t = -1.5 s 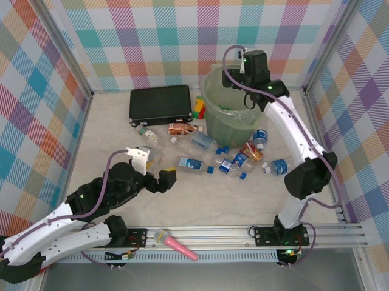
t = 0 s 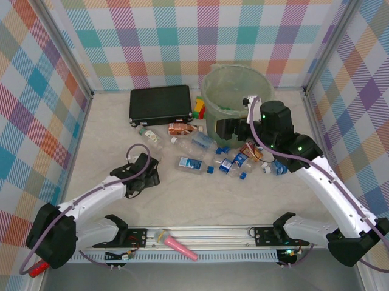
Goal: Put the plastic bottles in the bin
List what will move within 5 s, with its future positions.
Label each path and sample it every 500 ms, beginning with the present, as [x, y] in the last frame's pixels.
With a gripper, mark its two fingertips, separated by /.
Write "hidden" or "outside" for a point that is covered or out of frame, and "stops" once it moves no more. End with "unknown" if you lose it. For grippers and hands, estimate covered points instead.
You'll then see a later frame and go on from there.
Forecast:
clear bottle with green collar: [146, 159] [151, 158] [155, 157] [164, 155] [186, 152] [194, 154] [204, 140] [227, 106] [248, 85] [241, 80] [237, 92]
robot's left gripper: [132, 181]/[152, 177] [145, 181]/[158, 178] [150, 181]/[157, 179] [161, 171]/[169, 171] [180, 169]/[187, 172] [185, 168]/[192, 173] [177, 161]/[196, 172] [163, 159]/[184, 169] [160, 161]/[180, 171] [157, 162]/[177, 172] [157, 163]/[178, 172]
robot's right gripper: [218, 123]/[239, 119] [218, 124]/[239, 120] [218, 125]/[238, 121] [213, 126]/[228, 124] [198, 133]/[210, 132] [190, 141]/[199, 141] [192, 136]/[200, 135] [222, 97]/[235, 95] [252, 68]/[267, 68] [240, 66]/[253, 66] [224, 69]/[245, 68]

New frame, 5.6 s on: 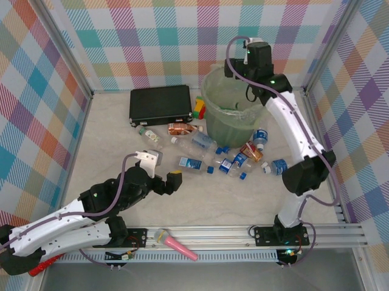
clear bottle with green collar: [151, 137] [151, 137] [151, 137] hidden hidden hidden hidden [151, 128] [163, 129] [168, 137] [168, 138]
robot's left gripper: [158, 163]/[180, 172] [158, 165]/[181, 170] [144, 161]/[167, 155] [146, 146]/[165, 138] [147, 146]/[163, 138] [150, 144]/[162, 138] [149, 146]/[158, 142] [146, 139]/[155, 134] [160, 142]/[170, 143] [161, 150]/[171, 155] [160, 151]/[170, 155]
robot's right gripper: [231, 64]/[256, 64] [240, 89]/[265, 91] [239, 122]/[261, 122] [242, 131]/[263, 129] [244, 131]/[265, 129] [242, 131]/[262, 129] [240, 132]/[260, 130] [227, 126]/[244, 124] [199, 115]/[213, 112] [174, 118]/[186, 117] [167, 123]/[174, 123]

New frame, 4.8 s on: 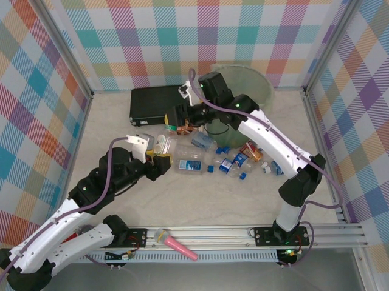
clear bottle with green collar: [167, 139] [171, 136] [203, 114] [237, 97] [248, 101] stops
robot's left gripper: [161, 151]/[170, 155] [157, 149]/[174, 157] [144, 147]/[165, 155] [142, 149]/[162, 155] [140, 150]/[161, 156] [143, 150]/[164, 156] [153, 158]/[174, 159] [163, 163]/[184, 165] [181, 158]/[200, 162] [185, 159]/[204, 164] [184, 170]/[203, 176]
robot's right gripper: [166, 122]/[175, 122] [169, 121]/[175, 121] [208, 91]/[217, 90] [245, 73]/[256, 72] [248, 90]/[257, 88] [241, 89]/[267, 86] [244, 87]/[271, 85] [240, 115]/[264, 115] [242, 124]/[264, 123] [240, 125]/[262, 125] [239, 125]/[260, 125]

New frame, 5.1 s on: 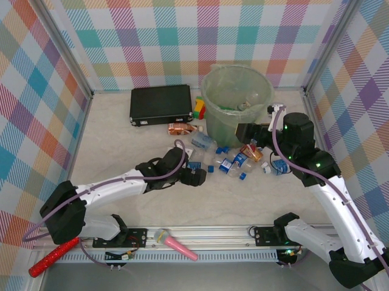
square bottle with blue label and cap: [193, 167] [193, 168] [196, 174] [196, 175] [196, 176] [198, 173] [193, 159] [189, 156] [189, 156] [192, 147] [219, 115]
robot's left gripper: [183, 168]/[202, 174] [182, 157]/[201, 162] [185, 167]/[203, 173] [188, 184]/[203, 193] [186, 184]/[200, 192] [189, 181]/[199, 188] [180, 168]/[192, 173] [178, 167]/[190, 173] [179, 167]/[191, 173] [174, 163]/[194, 174] [166, 159]/[187, 169]
robot's right gripper: [239, 126]/[260, 125] [236, 130]/[255, 129] [234, 134]/[253, 133] [234, 134]/[252, 133] [234, 135]/[253, 133] [234, 135]/[252, 134] [218, 135]/[227, 136] [199, 136]/[207, 138] [194, 137]/[199, 138] [198, 126]/[203, 127] [227, 95]/[233, 95]

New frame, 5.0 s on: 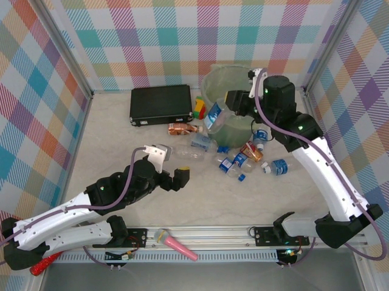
square bottle with blue label and cap: [219, 115] [240, 103] [243, 92] [240, 77] [236, 80] [235, 86] stops
green bin with plastic liner: [236, 104] [237, 98] [239, 94] stops
robot's left gripper: [166, 159]/[187, 169] [161, 155]/[184, 161] [158, 154]/[182, 159] [156, 151]/[180, 155] [157, 146]/[182, 150] [159, 146]/[184, 150] [162, 148]/[187, 152] [163, 151]/[186, 149] [171, 149]/[193, 147] [173, 147]/[195, 145] [169, 147]/[191, 144]
robot's right gripper: [228, 94]/[234, 95] [245, 77]/[252, 78] [247, 67]/[253, 68] [244, 45]/[252, 45] [233, 48]/[239, 47] [226, 48]/[249, 46] [237, 59]/[261, 59] [236, 113]/[258, 114] [237, 135]/[257, 137] [230, 149]/[243, 150] [215, 160]/[229, 158]

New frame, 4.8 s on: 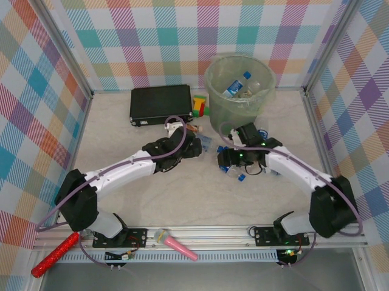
small Pepsi bottle with blue cap: [229, 167] [229, 167] [229, 170] [229, 172] [228, 174] [226, 169] [225, 142] [235, 94] [243, 78] hidden hidden
robot's left gripper: [173, 146]/[195, 144] [163, 151]/[186, 149] [157, 158]/[179, 155] [155, 160]/[176, 157] [151, 160]/[172, 158] [150, 161]/[172, 158] [153, 158]/[174, 156] [156, 153]/[177, 152] stops
robot's right gripper: [221, 161]/[234, 160] [212, 160]/[227, 155] [209, 170]/[223, 162] [210, 178]/[224, 164] [215, 177]/[224, 166] [214, 172]/[221, 163] [208, 140]/[219, 132] [230, 75]/[243, 72] [241, 57]/[254, 57] [238, 67]/[260, 69] [241, 63]/[264, 65]

